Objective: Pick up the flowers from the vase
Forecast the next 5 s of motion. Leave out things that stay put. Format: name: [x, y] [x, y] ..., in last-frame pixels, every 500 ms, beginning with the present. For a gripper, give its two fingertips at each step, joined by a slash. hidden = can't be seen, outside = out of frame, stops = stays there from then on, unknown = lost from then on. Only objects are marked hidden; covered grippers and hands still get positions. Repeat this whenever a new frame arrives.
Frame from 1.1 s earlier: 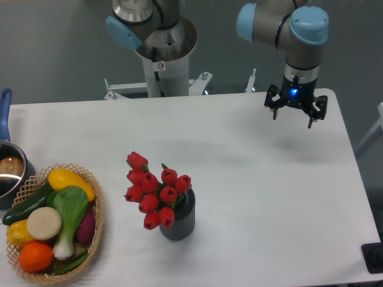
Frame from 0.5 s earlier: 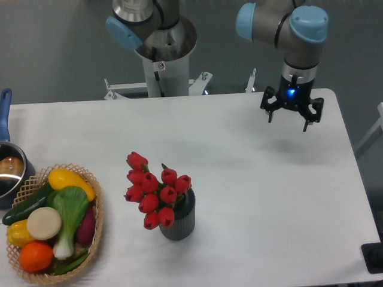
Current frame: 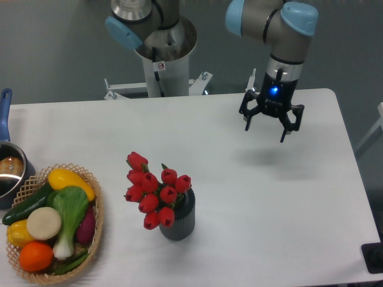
red tulip bouquet: [157, 191] [157, 191] [157, 192] [156, 194] [154, 196] [158, 197] [164, 198] [173, 198] [200, 191] [227, 184] [259, 180]
gripper: [281, 138]/[249, 128] [238, 164]/[208, 146] [204, 185]/[175, 161] [191, 205]/[164, 176] [172, 207]/[156, 189] [169, 198]/[169, 198] [176, 197]/[176, 197] [182, 197]/[182, 197] [196, 188]/[196, 188] [215, 183]/[215, 183] [260, 176]/[260, 176]

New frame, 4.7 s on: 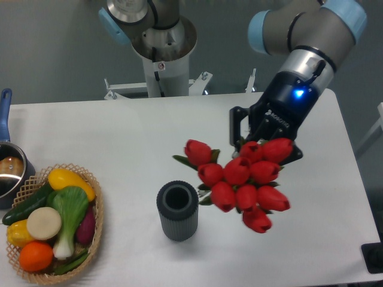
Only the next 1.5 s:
red tulip bouquet: [239, 181] [275, 179] [311, 176] [348, 174]
gripper: [231, 180]/[231, 180] [285, 179]/[285, 179] [329, 173]/[329, 173] [351, 161]/[351, 161]

